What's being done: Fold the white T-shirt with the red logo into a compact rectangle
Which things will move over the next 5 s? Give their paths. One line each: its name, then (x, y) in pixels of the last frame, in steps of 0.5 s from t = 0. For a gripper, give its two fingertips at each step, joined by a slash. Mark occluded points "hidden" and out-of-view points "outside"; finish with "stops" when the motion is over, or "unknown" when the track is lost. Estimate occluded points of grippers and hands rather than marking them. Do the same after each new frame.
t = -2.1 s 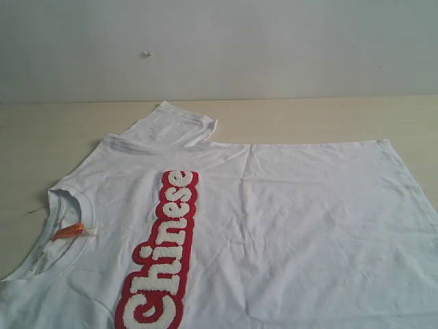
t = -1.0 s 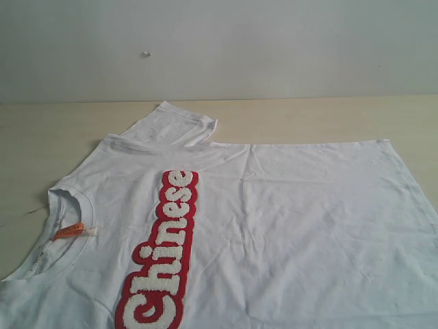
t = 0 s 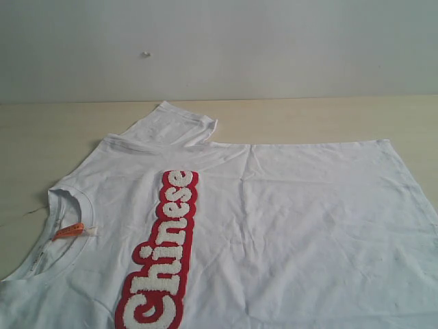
robot's left gripper: outside outside outside outside (44, 211)/(44, 212) (27, 269)/(20, 310) (47, 237)/(38, 327) (64, 220)/(51, 309) (73, 197)/(41, 258) (85, 196)/(58, 253) (100, 199)/(76, 255)
robot's right gripper: outside outside outside outside (410, 187)/(410, 186) (405, 262)/(405, 261) (403, 288)/(401, 198) (396, 273)/(393, 181) (405, 270)/(383, 192) (400, 236)/(391, 175) (405, 262)/(381, 198)

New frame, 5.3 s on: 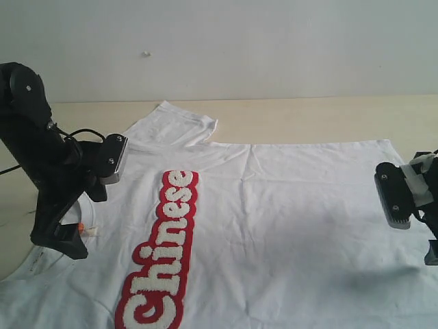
robot's left gripper: (104, 202)/(83, 258) (104, 203)/(83, 259) (104, 209)/(82, 264) (104, 224)/(88, 277) (100, 196)/(86, 250) (96, 210)/(83, 263) (95, 213)/(83, 264) (89, 233)/(89, 237) (81, 225)/(78, 241) (83, 220)/(78, 242) (82, 220)/(78, 242)
robot's right gripper: (429, 262)/(412, 211) (427, 271)/(411, 235) (404, 236)/(404, 235) (404, 237)/(404, 236) (403, 237)/(403, 236) (402, 236)/(402, 235) (401, 235)/(401, 234) (400, 233)/(399, 227) (406, 258)/(399, 215) (408, 262)/(402, 235) (389, 278)/(376, 228)

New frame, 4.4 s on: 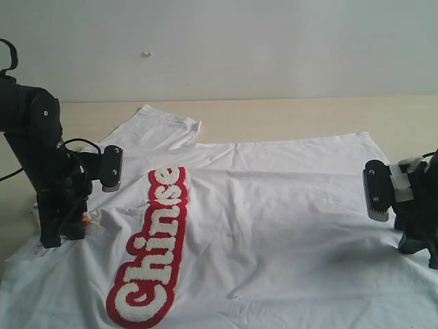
white T-shirt with red logo: (225, 233) (225, 235) (224, 236) (224, 238) (224, 238) (224, 237) (222, 227) (219, 212) (217, 198) (219, 223) (209, 255)
robot's left gripper: (82, 220)/(78, 242) (82, 220)/(78, 242) (82, 221)/(77, 243) (80, 222)/(76, 244) (78, 222)/(74, 244) (71, 228)/(70, 230) (56, 187)/(56, 190) (18, 111)/(19, 114) outside outside outside
robot's right gripper: (408, 262)/(404, 238) (391, 275)/(378, 222) (405, 268)/(388, 219) (391, 258)/(386, 241) (401, 241)/(400, 238) (400, 214)/(399, 211) (408, 180)/(407, 177) outside outside outside outside

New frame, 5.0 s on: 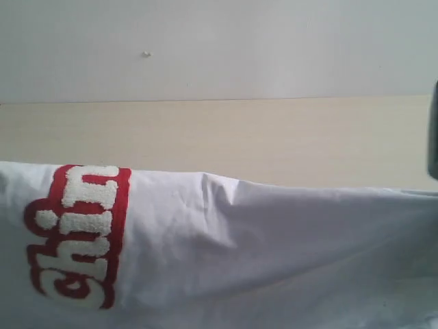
white T-shirt with red logo: (209, 255) (202, 245) (200, 244) (199, 244) (198, 243) (198, 243) (198, 243) (199, 243) (205, 249) (213, 247) (216, 247)
robot's left gripper: outside (38, 170)/(40, 172) (11, 141)/(42, 158) (6, 171)/(7, 171) (23, 272)/(25, 272) outside/(32, 327) outside outside outside (130, 231)/(131, 229) (133, 213)/(150, 175)
robot's right gripper: outside (371, 183)/(373, 180) (364, 182)/(398, 145) (368, 151)/(370, 150) (334, 215)/(335, 215) (337, 232)/(338, 232) (336, 230)/(336, 230) (335, 227)/(336, 227) stops

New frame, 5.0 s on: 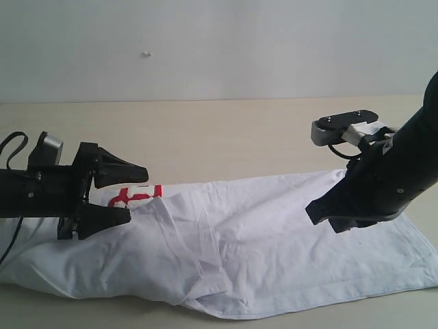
white T-shirt with red logo: (216, 247) (216, 247) (216, 247) (216, 247) (216, 246) (216, 245) (214, 237) (212, 230) (219, 227) (253, 238) (262, 243)
robot's left gripper: (133, 213)/(150, 175) (118, 193)/(120, 182) (9, 212)/(15, 181) outside/(1, 229) outside/(18, 242) (45, 268)/(52, 260) (19, 232)/(21, 229) outside/(1, 168) (140, 143)/(141, 139) (297, 202)/(307, 198) (274, 218)/(294, 216)
robot's right gripper: (334, 226)/(335, 226) (335, 229)/(336, 229) (333, 230)/(333, 230) (330, 230)/(330, 230) (330, 230)/(330, 230) (330, 230)/(330, 230) (330, 231)/(330, 231) (333, 228)/(333, 228) (353, 206)/(354, 206) (360, 188)/(361, 188) (361, 193)/(361, 193)

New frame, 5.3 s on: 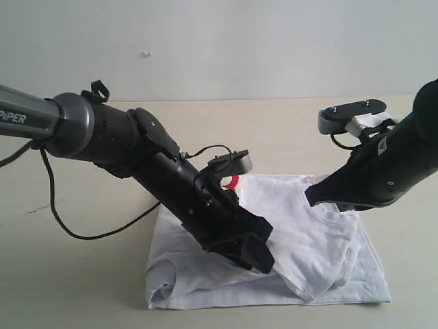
white T-shirt with red logo: (262, 243) (259, 241) (249, 226) stops
robot's left gripper: (256, 270)/(276, 275) (255, 281)/(275, 286) (218, 260)/(236, 262) (205, 221)/(223, 221) (177, 169)/(179, 169) (78, 135)/(79, 135) (4, 162)/(5, 162) (15, 185)/(15, 185) (15, 186)/(16, 186) outside outside
robot's right gripper: (339, 205)/(339, 205) (312, 211)/(312, 211) (306, 205)/(306, 205) (313, 193)/(314, 193) (337, 154)/(338, 154) (387, 144)/(387, 144) (428, 154)/(428, 154) (431, 158)/(432, 158) stops

